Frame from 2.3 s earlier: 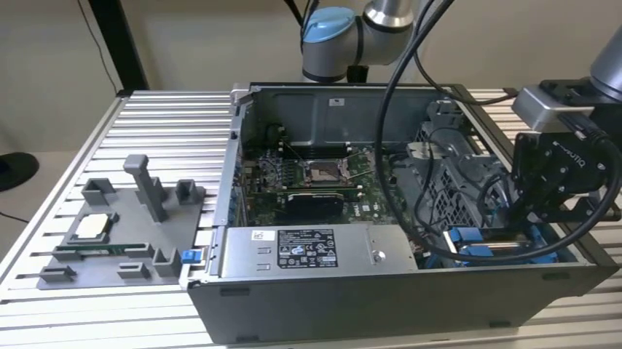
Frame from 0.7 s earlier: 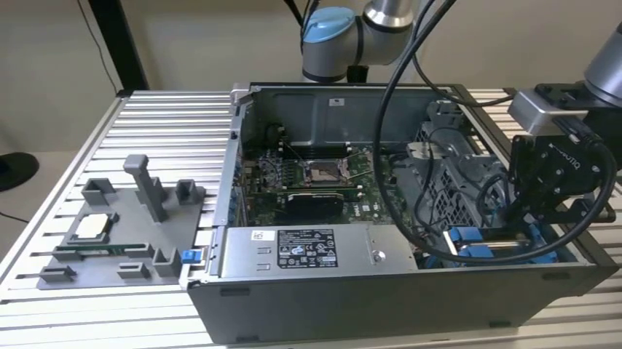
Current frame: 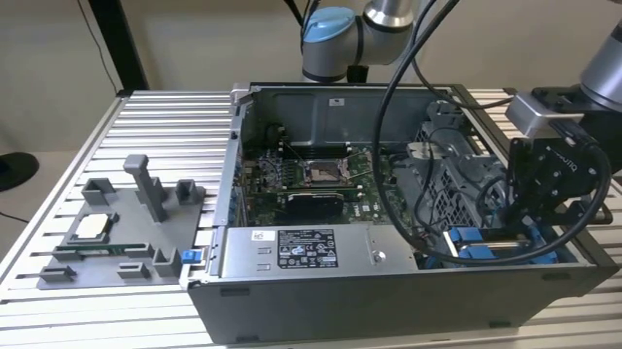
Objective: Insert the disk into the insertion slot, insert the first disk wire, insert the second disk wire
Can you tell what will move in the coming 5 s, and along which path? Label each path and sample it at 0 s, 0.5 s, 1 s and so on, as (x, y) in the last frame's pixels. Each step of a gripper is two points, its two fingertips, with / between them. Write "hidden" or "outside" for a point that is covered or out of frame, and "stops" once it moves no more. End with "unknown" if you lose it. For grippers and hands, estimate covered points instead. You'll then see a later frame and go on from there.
gripper: (510, 226)/(510, 226) (508, 227)/(508, 227) (513, 222)/(513, 222) (522, 210)/(522, 210) (529, 204)/(529, 204) (539, 203)/(539, 203) (542, 203)/(542, 203) (527, 170)/(575, 225) stops

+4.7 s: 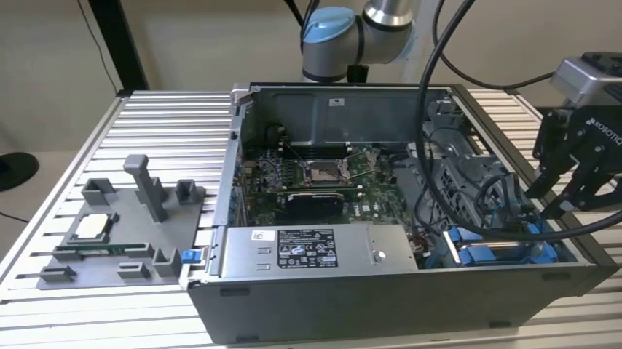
gripper: (526, 173)/(571, 227) (527, 173)/(572, 227) (524, 174)/(568, 228) (521, 175)/(564, 228) stops

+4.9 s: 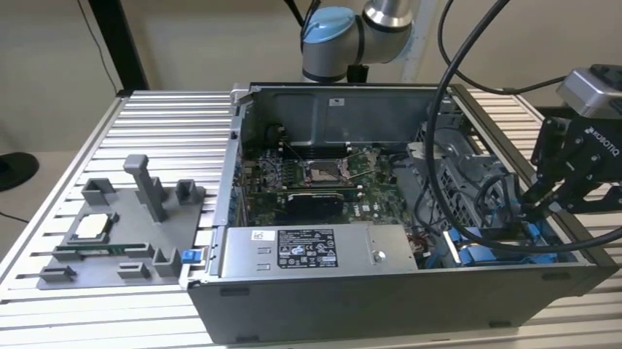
black disk cable with connector: (498, 189) (498, 190) (499, 190) (499, 190) (499, 188) (499, 184) (497, 181) (495, 179) stops
gripper: (520, 175)/(560, 230) (520, 175)/(560, 230) (520, 175)/(560, 230) (531, 207)/(531, 207) (532, 205)/(532, 205) (535, 198)/(535, 198) (531, 194)/(531, 194) (527, 190)/(527, 190) (523, 187)/(523, 187) stops

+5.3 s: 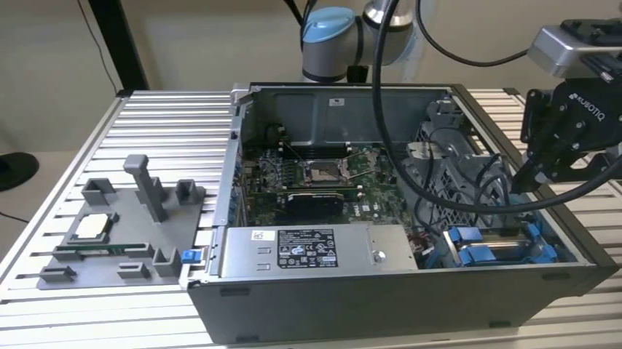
gripper: (521, 185)/(521, 185) (517, 185)/(517, 185) (513, 186)/(513, 186) (512, 186)/(512, 186) (512, 186)/(512, 186) (508, 187)/(508, 187) (506, 187)/(506, 187) (506, 189)/(506, 189) stops

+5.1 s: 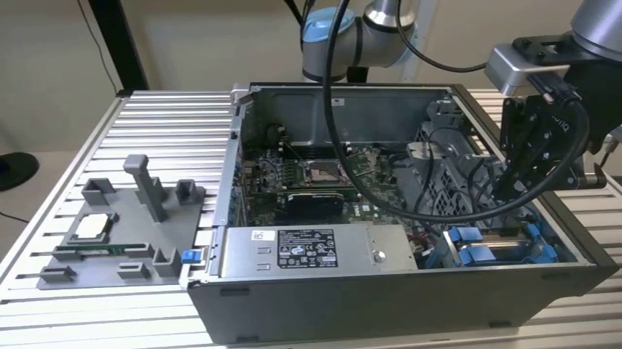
black disk cable with connector: (482, 179) (482, 179) (482, 180) (482, 182) (483, 186) (483, 190) (484, 194) stops
gripper: (504, 192)/(504, 192) (504, 192)/(504, 192) (504, 192)/(504, 192) (503, 194)/(503, 194) (501, 198)/(501, 198) (502, 203)/(502, 203) (504, 208)/(504, 208) (504, 209)/(504, 209) (505, 212)/(505, 212) (505, 214)/(505, 214) (506, 217)/(506, 217)

